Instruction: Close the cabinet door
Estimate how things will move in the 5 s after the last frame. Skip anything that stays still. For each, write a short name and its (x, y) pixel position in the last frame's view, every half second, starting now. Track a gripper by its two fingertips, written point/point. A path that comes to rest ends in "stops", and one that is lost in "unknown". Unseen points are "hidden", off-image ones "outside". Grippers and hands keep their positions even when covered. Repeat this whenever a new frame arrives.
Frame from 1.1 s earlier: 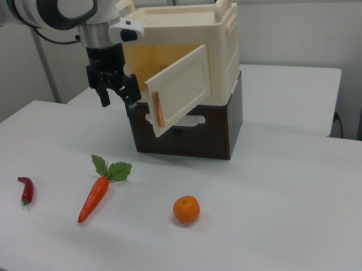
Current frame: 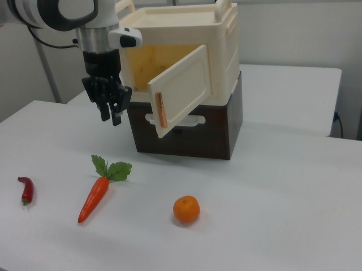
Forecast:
cream cabinet door: (180, 89) (180, 89) (180, 89) (177, 85) (172, 78) (169, 73) (169, 72) stops
gripper: (118, 124)/(107, 120) (131, 129)/(131, 129) (172, 122)/(171, 122) (178, 111)/(178, 112) (150, 100)/(149, 100) (145, 89)/(144, 89) (151, 85)/(151, 85) (152, 83)/(152, 83) (146, 109)/(146, 109) (120, 120)/(117, 118) (118, 132)/(103, 124)

